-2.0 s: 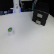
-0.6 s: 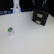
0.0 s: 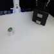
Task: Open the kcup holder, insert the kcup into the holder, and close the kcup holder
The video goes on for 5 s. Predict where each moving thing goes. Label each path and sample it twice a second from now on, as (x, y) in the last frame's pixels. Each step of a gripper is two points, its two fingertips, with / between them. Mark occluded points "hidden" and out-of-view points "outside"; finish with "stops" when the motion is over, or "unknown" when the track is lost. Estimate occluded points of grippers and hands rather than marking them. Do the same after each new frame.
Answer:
black k-cup holder drawer with silver handle: (41, 15) (41, 15) (41, 15) (41, 15) (41, 15) (41, 15) (41, 15) (40, 16) (40, 17) (39, 18) (39, 19)
robot gripper: (37, 6)/(44, 8) (37, 10)/(45, 12) (38, 15)/(44, 17) (37, 16)/(43, 19) (37, 16)/(43, 19) (37, 17)/(42, 19) (37, 17)/(42, 20) (36, 19)/(42, 21) (36, 21)/(41, 23) (35, 23)/(41, 26) (34, 25)/(41, 28)

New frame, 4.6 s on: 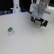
black k-cup holder drawer with silver handle: (39, 18) (39, 20) (39, 20) stops
robot gripper: (35, 23)/(41, 26) (34, 25)/(41, 29) (33, 26)/(40, 31) (32, 26)/(40, 32) (28, 25)/(36, 33) (25, 24)/(30, 33) (21, 23)/(24, 33) (17, 23)/(18, 33) (13, 23)/(13, 33) (12, 24)/(10, 34) (10, 26)/(9, 35)

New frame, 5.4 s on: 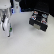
white k-cup with green lid: (10, 31) (10, 32) (12, 29) (14, 21) (17, 15) (23, 9) (27, 8) (31, 7) (33, 7) (33, 8) (34, 8)
robot gripper: (10, 27)/(9, 37) (10, 28)/(9, 35) (11, 26)/(10, 31) (14, 19)/(13, 23) (17, 13)/(17, 16) (21, 7)/(23, 9) (25, 6)/(28, 8) (28, 5)/(33, 7) (31, 5)/(35, 7) (30, 6)/(35, 8) (32, 6)/(36, 8)

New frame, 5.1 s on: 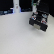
white k-cup with green lid: (35, 8) (36, 9) (37, 11) (39, 12) (39, 13) (39, 14) (40, 14) (40, 14) (40, 14) (39, 15) (39, 16)
robot gripper: (32, 6)/(37, 8) (34, 7)/(38, 9) (35, 9)/(39, 11) (36, 10)/(41, 12) (37, 11)/(42, 13) (37, 12)/(42, 14) (37, 12)/(42, 14) (38, 12)/(43, 14) (38, 13)/(42, 15) (37, 14)/(42, 16) (37, 15)/(42, 18)

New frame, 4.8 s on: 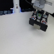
black k-cup holder drawer with silver handle: (39, 21) (39, 21) (39, 21) (39, 21) (39, 21) (39, 21) (39, 20) (39, 20) (39, 19) (40, 18) (40, 16)
robot gripper: (37, 15)/(42, 18) (36, 16)/(43, 18) (37, 13)/(45, 16) (35, 16)/(43, 19) (32, 19)/(42, 23) (30, 23)/(40, 26) (32, 24)/(41, 26) (33, 26)/(42, 27) (34, 28)/(42, 27) (37, 25)/(44, 24) (39, 22)/(44, 20)

